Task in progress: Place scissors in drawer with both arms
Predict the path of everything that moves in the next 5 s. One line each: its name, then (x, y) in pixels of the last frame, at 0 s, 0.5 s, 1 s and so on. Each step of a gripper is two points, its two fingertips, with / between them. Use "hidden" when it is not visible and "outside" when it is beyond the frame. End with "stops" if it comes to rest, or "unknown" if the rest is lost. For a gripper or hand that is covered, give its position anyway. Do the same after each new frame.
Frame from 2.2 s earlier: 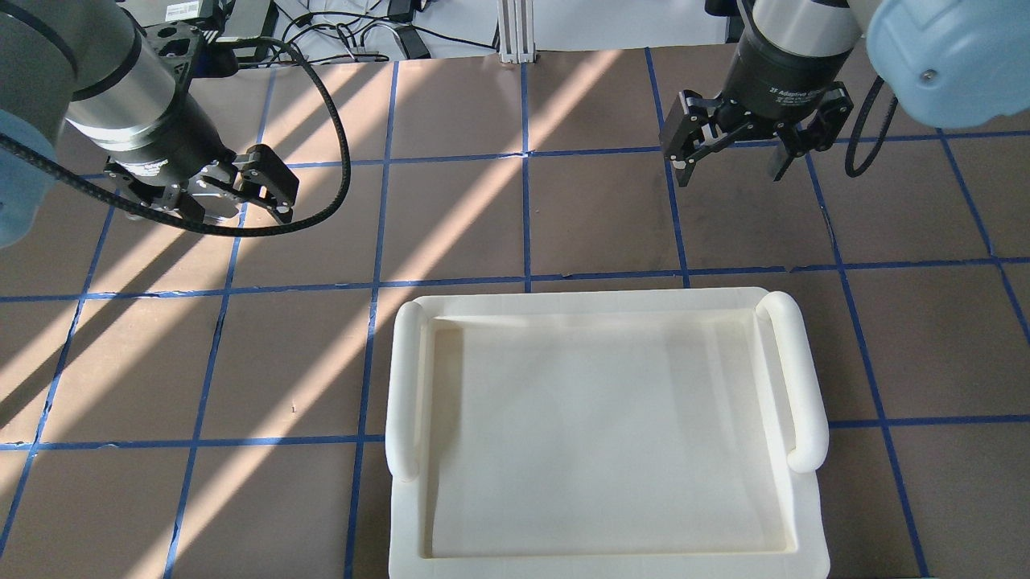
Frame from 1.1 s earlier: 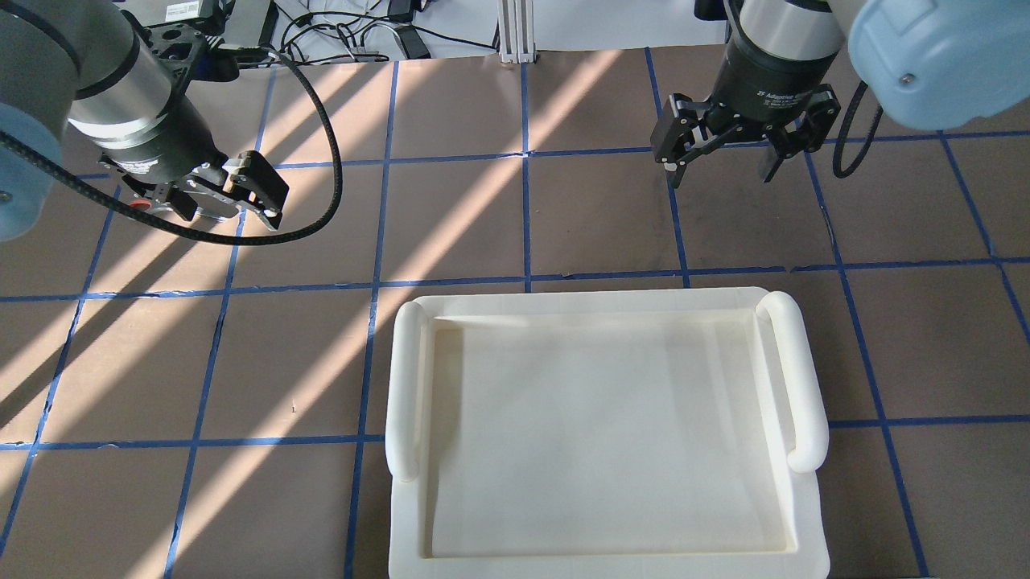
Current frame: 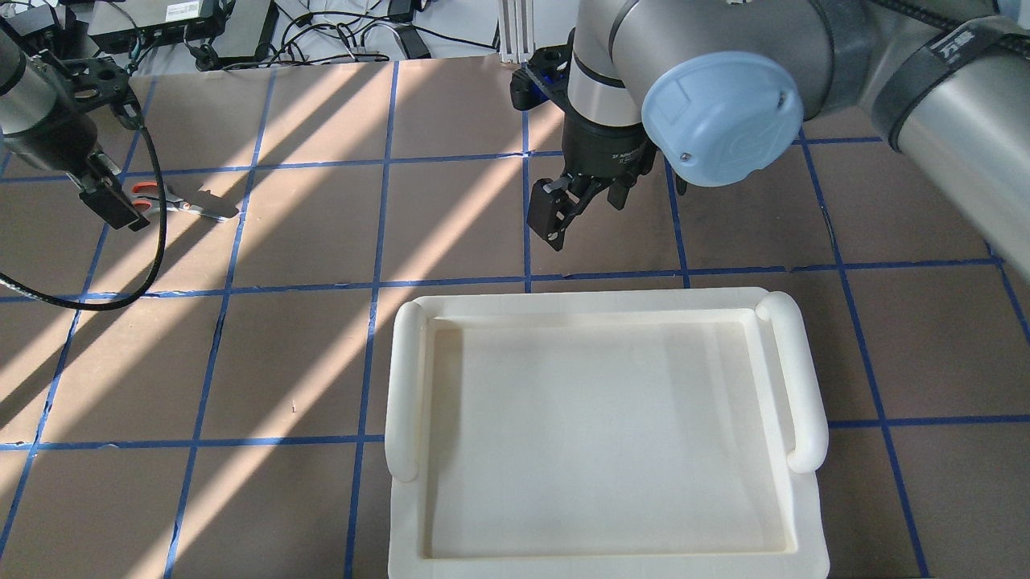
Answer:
white plastic tray: (605, 436) (605, 436) (605, 436) (605, 436) (605, 436) (605, 436) (605, 436) (605, 436) (604, 428) (603, 418) (601, 406)
robot's left gripper: (117, 178)/(145, 225) (112, 172)/(119, 223) (133, 166)/(129, 215) (151, 164)/(143, 211) (162, 168)/(153, 214) (173, 175)/(162, 219) (182, 182)/(171, 224) (182, 190)/(173, 224) (177, 199)/(173, 216) (173, 196)/(169, 211) (169, 187)/(164, 203)
robot's right gripper: (555, 242)/(613, 207) (551, 263)/(578, 217) (568, 292)/(571, 245) (573, 304)/(563, 260) (569, 315)/(557, 274) (571, 323)/(560, 283) (573, 328)/(563, 291) (570, 320)/(563, 292) (564, 290)/(557, 263) (564, 268)/(557, 242) (564, 250)/(558, 225)

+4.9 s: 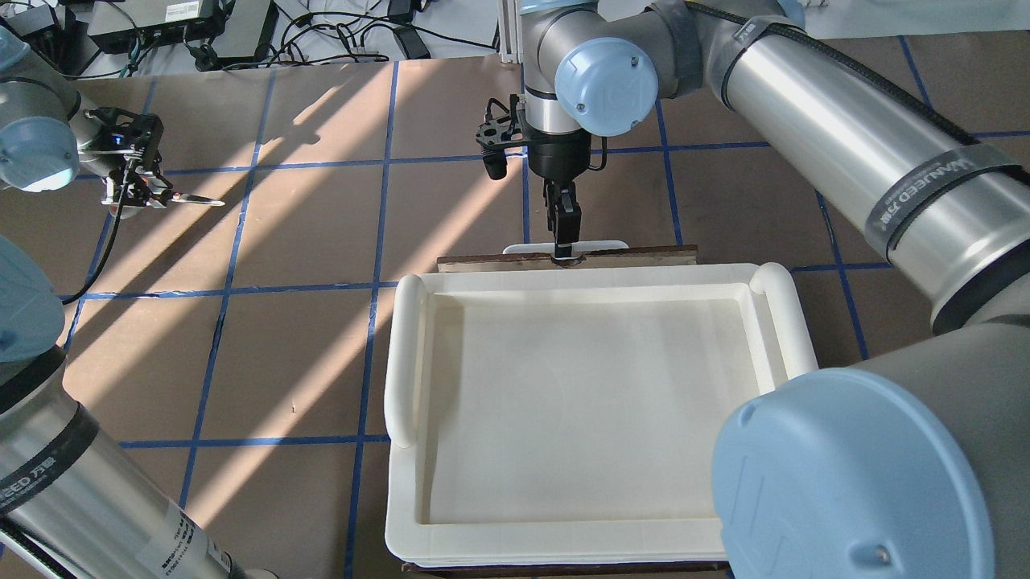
orange-handled scissors: (158, 195) (164, 180) (186, 170) (227, 161) (278, 167) (323, 175) (350, 185) (376, 195) (443, 220) (491, 252) (509, 265)
wooden drawer with white handle: (571, 320) (570, 306) (566, 296) (565, 288) (568, 282) (570, 276) stops
white plastic tray: (602, 410) (599, 393) (597, 385) (599, 389) (601, 404) (604, 417) (604, 425) (605, 434) stops
robot's left gripper: (169, 189)/(165, 205) (175, 176)/(169, 192) (198, 162)/(193, 179) (241, 154)/(237, 171) (301, 157)/(298, 175) (338, 166)/(335, 185) (357, 172)/(354, 191) (380, 184)/(378, 203) (458, 211)/(456, 232) (503, 245)/(501, 265) (516, 257)/(514, 277)
robot's right gripper: (564, 255)/(557, 229) (564, 241)/(557, 217) (559, 232)/(552, 208) (556, 224)/(550, 200) (563, 213)/(557, 189) (564, 210)/(558, 185) (565, 186)/(555, 140) (586, 150)/(585, 90) (645, 171)/(679, 106) (659, 186)/(741, 150) (663, 192)/(761, 183)

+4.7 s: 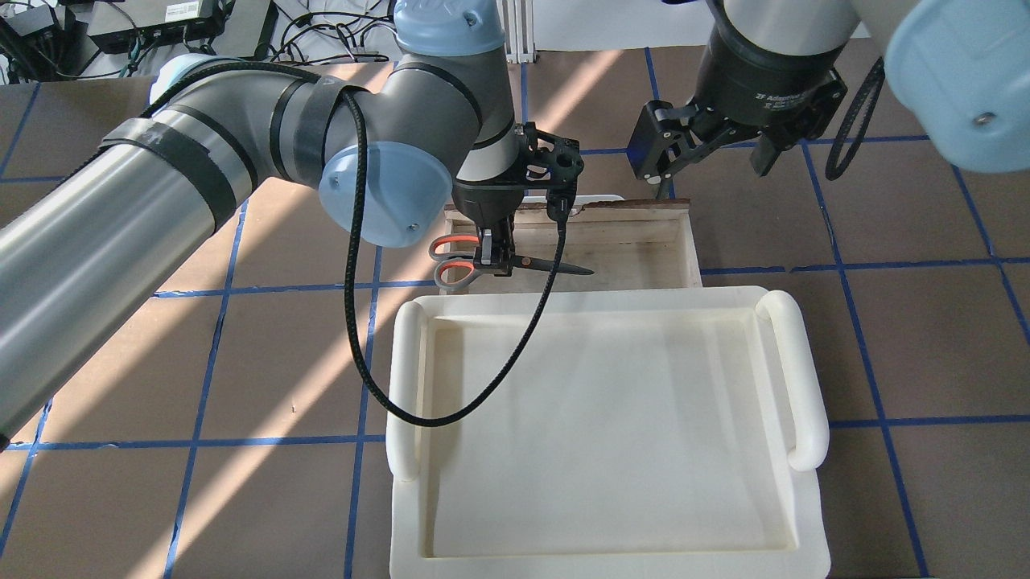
orange-handled scissors: (499, 264) (518, 265) (524, 268) (526, 274) stops
robot's left gripper: (508, 254)/(506, 274) (527, 258)/(525, 278) (534, 260)/(532, 279) (535, 251)/(531, 280) (521, 214)/(525, 272) (461, 187)/(496, 238) (341, 173)/(407, 200) (237, 174)/(314, 190) (195, 185)/(279, 194) (220, 194)/(300, 198) (225, 196)/(305, 196)
robot's right gripper: (659, 190)/(752, 170) (693, 171)/(791, 170) (723, 150)/(821, 156) (682, 159)/(778, 159) (683, 164)/(778, 160) (692, 166)/(789, 160) stops

